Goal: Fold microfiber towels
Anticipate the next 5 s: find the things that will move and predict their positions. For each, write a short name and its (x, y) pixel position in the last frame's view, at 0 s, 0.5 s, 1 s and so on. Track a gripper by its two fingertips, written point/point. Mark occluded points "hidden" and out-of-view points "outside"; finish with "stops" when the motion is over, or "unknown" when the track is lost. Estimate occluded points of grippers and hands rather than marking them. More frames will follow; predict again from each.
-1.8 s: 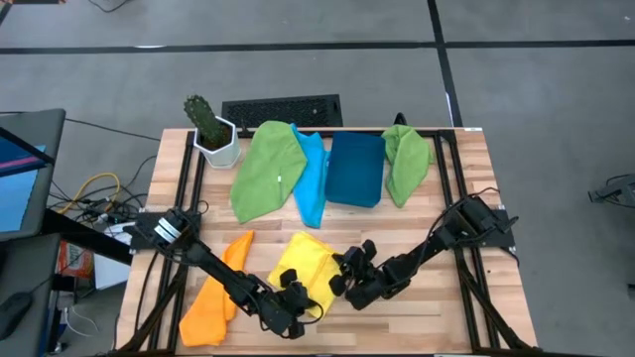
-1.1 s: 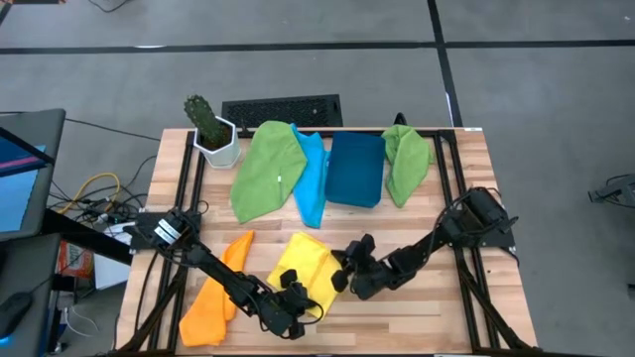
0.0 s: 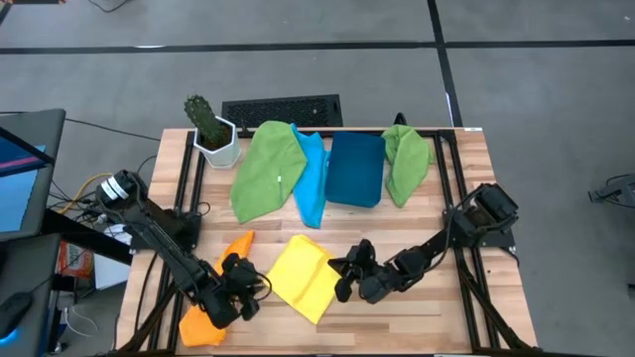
robot's left gripper: (263, 281)/(265, 285) (264, 274)/(269, 283) (270, 284)/(271, 285) (277, 283)/(277, 283) (273, 291)/(273, 291) (279, 284)/(279, 284) (284, 289)/(285, 290) (294, 292)/(294, 292) (301, 301)/(301, 301) (308, 307)/(308, 307) (312, 307)/(312, 307)
robot's right gripper: (328, 263)/(329, 260) (327, 267)/(329, 265) (327, 280)/(328, 279) (303, 309)/(303, 308) (305, 310)/(306, 309) (307, 307)/(307, 306) (305, 300)/(305, 299) (331, 293)/(332, 292) (329, 289)/(330, 288) (323, 287)/(324, 286) (334, 292)/(334, 291)

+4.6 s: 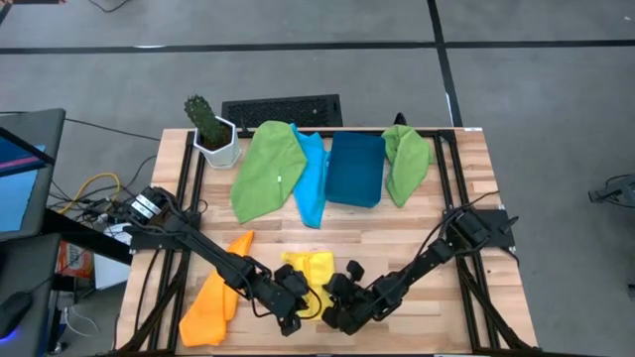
yellow microfiber towel: (311, 285) (313, 286) (314, 287) (319, 290) (325, 292) stops
robot's left gripper: (308, 308)/(308, 308) (312, 307)/(312, 307) (318, 307)/(318, 307) (329, 309)/(329, 309) (336, 313)/(336, 313) (338, 309)/(338, 309) (338, 311)/(338, 311) (340, 313)/(340, 313) (344, 310)/(344, 313) (348, 311)/(348, 320) (321, 272)/(321, 282)
robot's right gripper: (323, 287)/(323, 286) (336, 294)/(337, 293) (335, 292)/(336, 290) (338, 298)/(338, 296) (344, 307)/(345, 306) (343, 304)/(344, 302) (345, 307)/(346, 305) (347, 310)/(347, 309) (347, 311)/(348, 310) (353, 318)/(353, 317) (338, 314)/(339, 311)

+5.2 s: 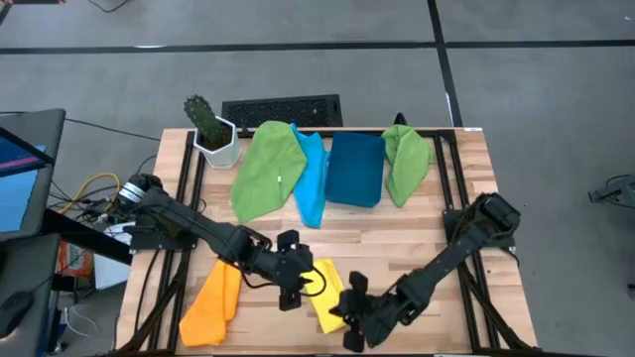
robot's left gripper: (312, 270)/(313, 280) (314, 279)/(314, 288) (313, 277)/(314, 286) (315, 277)/(315, 286) (320, 282)/(320, 291) (318, 285)/(317, 291) (322, 290)/(322, 295) (331, 289)/(331, 294) (334, 275)/(334, 279) stops
robot's right gripper: (330, 315)/(331, 313) (347, 327)/(348, 326) (335, 312)/(335, 311) (347, 315)/(347, 314) (352, 310)/(353, 310) (350, 317)/(350, 316) (336, 313)/(337, 312) (347, 325)/(347, 324) (348, 326)/(348, 325) (332, 319)/(332, 318) (334, 328)/(335, 327)

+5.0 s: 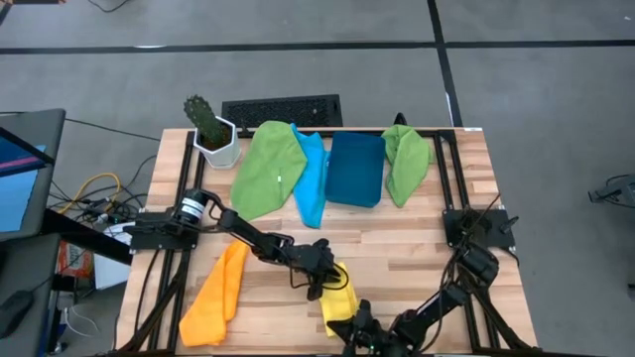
yellow microfiber towel: (338, 298) (340, 289) (339, 288) (338, 288) (340, 290) (344, 292) (345, 291) (345, 291) (345, 291) (348, 291) (348, 276)
robot's left gripper: (336, 274)/(336, 278) (339, 263)/(339, 267) (338, 263)/(338, 267) (343, 251)/(343, 255) (340, 254)/(340, 258) (341, 256)/(341, 259) (342, 257)/(342, 261) (344, 256)/(345, 260) (343, 257)/(344, 260) (344, 256)/(345, 259) (312, 229)/(313, 233)
robot's right gripper: (334, 328)/(335, 327) (333, 333)/(333, 332) (332, 320)/(333, 319) (338, 324)/(338, 323) (337, 325)/(337, 324) (348, 329)/(348, 328) (369, 314)/(377, 307) (357, 311)/(371, 302) (363, 312)/(376, 303) (368, 311)/(369, 310) (356, 296)/(357, 295)

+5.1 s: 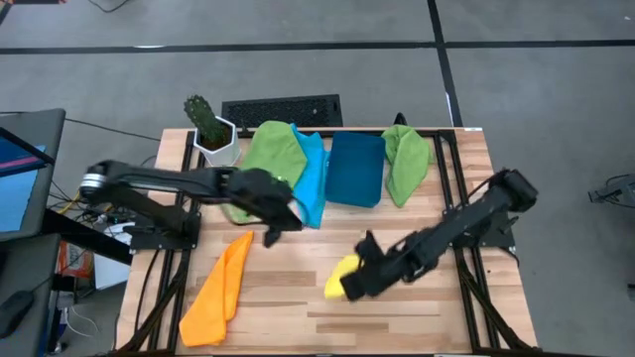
yellow microfiber towel: (348, 272) (349, 222) (349, 172) (350, 157) (353, 165) (355, 172) stops
robot's left gripper: (302, 225)/(302, 229) (262, 200)/(262, 205) (256, 186)/(257, 191) (255, 175)/(257, 179) (255, 176)/(256, 180) (255, 177)/(257, 181) (254, 178)/(256, 182) (253, 178)/(254, 182) (251, 175)/(253, 179) (251, 173)/(253, 177) (250, 168)/(253, 174)
robot's right gripper: (353, 282)/(354, 282) (353, 184)/(354, 184) (357, 155)/(358, 154) (348, 149)/(348, 149) (349, 169)/(349, 169) (358, 181)/(360, 179) (364, 186)/(372, 178) (356, 180)/(358, 177) (350, 174)/(350, 174) (355, 155)/(356, 155) (390, 177)/(397, 171)

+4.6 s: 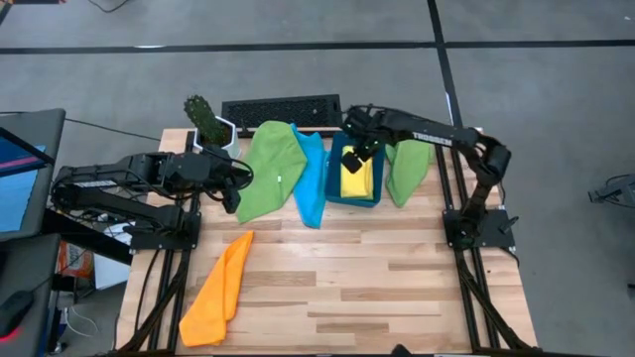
green microfiber towel: (407, 163) (407, 163) (407, 166) (407, 173) (406, 185) (401, 211) (397, 237) (392, 253) (385, 255) (378, 262) (371, 262)
robot's left gripper: (251, 173)/(253, 177) (250, 168)/(254, 175) (255, 171)/(259, 179) (258, 173)/(263, 181) (275, 191)/(278, 200) (318, 234)/(317, 244) (349, 251)/(345, 263) (362, 254)/(357, 266) (364, 258)/(358, 270) (361, 262)/(355, 273) (359, 261)/(353, 272)
robot's right gripper: (359, 156)/(360, 155) (392, 187)/(401, 179) (397, 204)/(406, 197) (401, 209)/(403, 208) (402, 243)/(402, 243) (403, 290)/(403, 290) (401, 280)/(401, 280) (385, 263)/(385, 262) (373, 268)/(373, 268) (359, 272)/(359, 272) (355, 270)/(355, 269)

